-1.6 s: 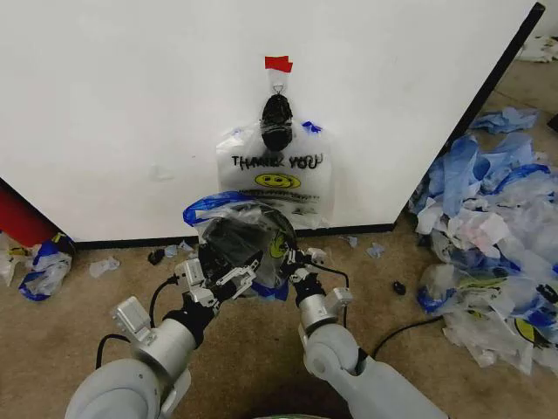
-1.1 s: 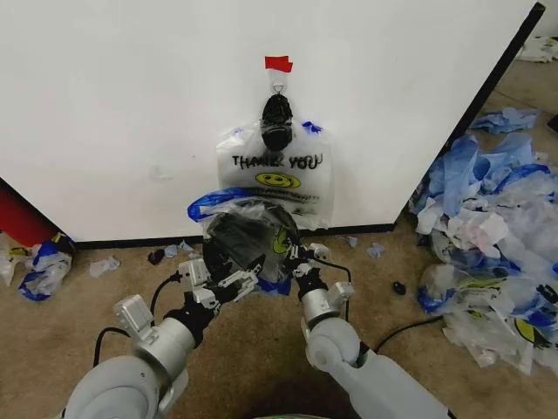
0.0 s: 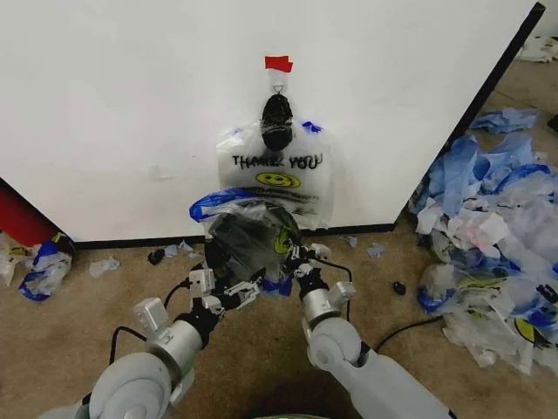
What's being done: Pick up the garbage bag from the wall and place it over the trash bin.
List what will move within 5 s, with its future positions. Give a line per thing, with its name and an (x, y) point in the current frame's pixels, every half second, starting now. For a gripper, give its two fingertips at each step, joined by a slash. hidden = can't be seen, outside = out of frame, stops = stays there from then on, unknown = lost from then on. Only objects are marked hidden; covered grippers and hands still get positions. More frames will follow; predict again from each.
clear plastic bag with blue handles: (248, 237) (248, 241) (248, 243) (248, 243) (247, 243) (250, 243) (259, 240) (269, 237) (278, 237) (286, 239) (280, 245)
black round trash bin: (253, 245) (252, 247) (251, 249) (251, 249) (250, 250) (254, 248) (262, 245) (272, 242) (282, 240) (292, 241) (286, 247)
robot's left gripper: (234, 275)/(264, 269) (223, 274)/(254, 269) (219, 273)/(250, 268) (223, 275)/(253, 270) (229, 270)/(242, 268) (236, 271)/(236, 271) (236, 270)/(236, 270) (234, 267)/(234, 267) (234, 270)/(235, 270) stops
robot's right gripper: (290, 230)/(290, 230) (290, 231)/(290, 231) (290, 231)/(290, 231) (287, 231)/(287, 230) (287, 231)/(287, 231) (289, 232)/(289, 232) (298, 227)/(298, 227) (309, 226)/(308, 226) (324, 229)/(324, 229) (332, 229)/(332, 229) (322, 236)/(322, 236)

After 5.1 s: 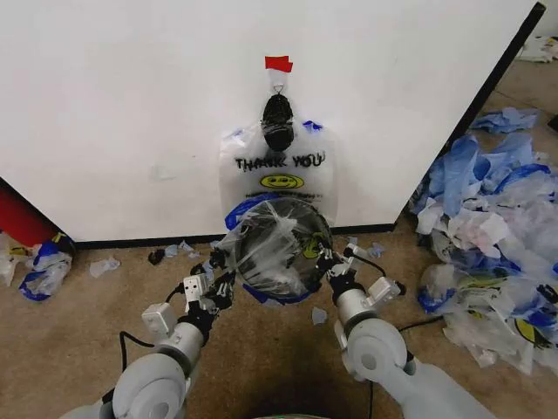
clear plastic bag with blue handles: (278, 247) (286, 245) (293, 243) stops
black round trash bin: (284, 248) (290, 244) (296, 241) stops
robot's left gripper: (230, 273)/(234, 272) (221, 279)/(243, 276) (221, 285)/(252, 280) (236, 290)/(265, 283) (239, 293)/(267, 284) (251, 295)/(275, 281) (253, 292)/(277, 278) (260, 285)/(273, 277) (265, 283)/(265, 283) (260, 286)/(260, 286) (257, 290)/(257, 289)
robot's right gripper: (320, 236)/(320, 236) (322, 234)/(322, 234) (335, 234)/(335, 234) (341, 236)/(341, 236) (338, 234)/(338, 234) (336, 234)/(336, 234) (337, 234)/(337, 234) (336, 235)/(336, 235) (335, 234)/(335, 234) (337, 229)/(337, 229) (338, 241)/(338, 241)

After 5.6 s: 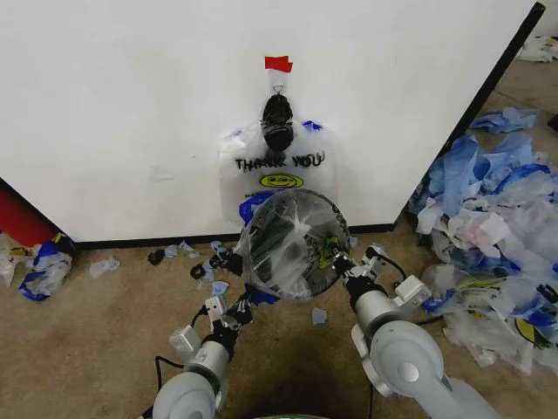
clear plastic bag with blue handles: (293, 246) (301, 246) (307, 248) (304, 258) (290, 253) (289, 254) (288, 257) (283, 264) (280, 265) (274, 269) (268, 273)
black round trash bin: (296, 244) (303, 245) (309, 249) (306, 261) (293, 252) (292, 251) (291, 254) (286, 260) (283, 262) (277, 265) (272, 269)
robot's left gripper: (253, 291)/(253, 291) (246, 290)/(260, 286) (218, 284)/(247, 280) (240, 265)/(268, 261) (265, 267)/(276, 265) (273, 265)/(273, 265) (271, 268)/(272, 268) (276, 266)/(277, 266) (277, 266)/(277, 266) (289, 269)/(289, 269) (289, 262)/(289, 262)
robot's right gripper: (334, 244)/(334, 243) (336, 242)/(336, 242) (349, 244)/(349, 244) (345, 249)/(345, 249) (334, 240)/(334, 240) (333, 240)/(332, 240) (332, 244)/(332, 244) (326, 249)/(326, 249) (319, 252)/(319, 252) (320, 250)/(320, 250) (313, 255)/(313, 255)

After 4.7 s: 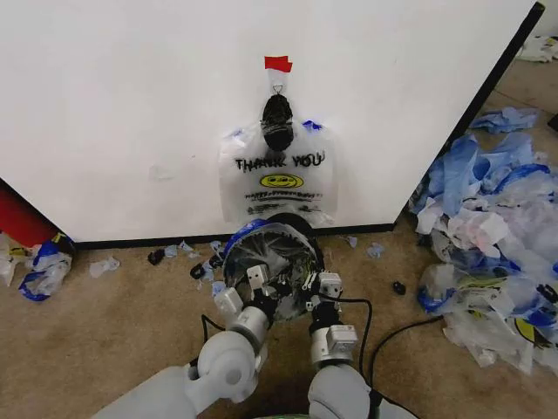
clear plastic bag with blue handles: (272, 271) (266, 275) (265, 278) (264, 281) (263, 284) (263, 286) (263, 287) (262, 288) (261, 288) (261, 289) (265, 287)
black round trash bin: (275, 267) (269, 271) (268, 274) (268, 277) (267, 280) (267, 281) (267, 282) (265, 282) (264, 283) (264, 284) (269, 283)
robot's left gripper: (292, 266)/(292, 266) (291, 259)/(291, 259) (289, 249)/(289, 249) (283, 240)/(283, 240) (279, 260)/(280, 260) (285, 260)/(285, 260) (285, 241)/(285, 241) (285, 271)/(285, 271) (285, 242)/(285, 242) (282, 251)/(282, 251) (280, 260)/(280, 260)
robot's right gripper: (315, 253)/(315, 253) (311, 256)/(311, 256) (310, 261)/(310, 261) (311, 263)/(310, 263) (311, 264)/(311, 264) stops

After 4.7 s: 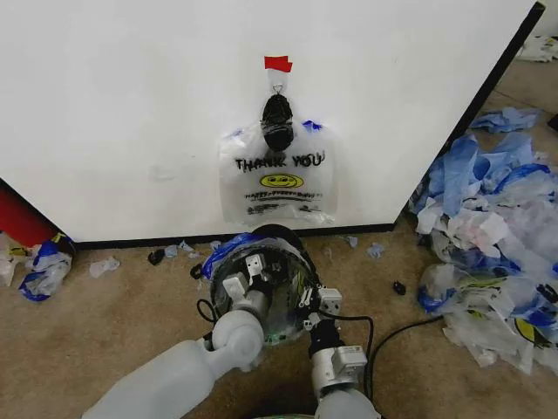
clear plastic bag with blue handles: (261, 289) (269, 285) (277, 281) (280, 294) (279, 310) (275, 311) (274, 312) (275, 311) stops
black round trash bin: (264, 285) (272, 282) (279, 279) (283, 291) (282, 303) (277, 305) (276, 306) (276, 305) stops
robot's left gripper: (281, 255)/(281, 255) (280, 261)/(280, 261) (269, 263)/(270, 263) (236, 222)/(236, 222) (234, 224)/(234, 224) (241, 237)/(241, 237) (240, 239)/(240, 239) (240, 237)/(240, 237) (241, 240)/(241, 239) (229, 218)/(229, 218) (201, 194)/(215, 193)
robot's right gripper: (307, 266)/(307, 266) (309, 268)/(309, 268) (320, 267)/(320, 267) (321, 280)/(320, 280) (331, 290)/(331, 290) (317, 300)/(317, 300) (312, 300)/(312, 300) (325, 304)/(312, 297) (332, 300)/(305, 285) (344, 252)/(316, 237) (417, 183)/(372, 191)

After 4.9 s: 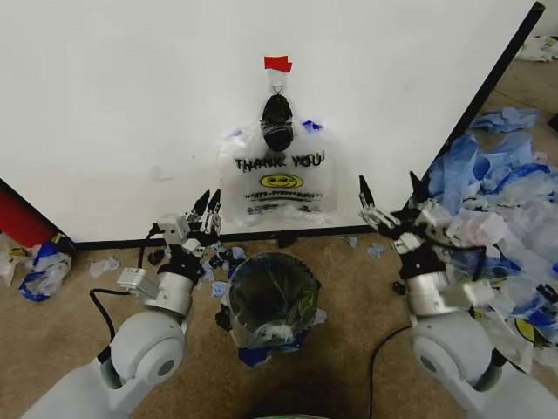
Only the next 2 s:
robot's left gripper: (206, 193)/(217, 192) (173, 209)/(206, 208) (160, 228)/(200, 222) (160, 228)/(200, 222) (166, 232)/(205, 225)
robot's right gripper: (411, 175)/(367, 181) (445, 227)/(398, 237) (456, 252)/(407, 257) (452, 249)/(404, 254) (450, 247)/(402, 252)

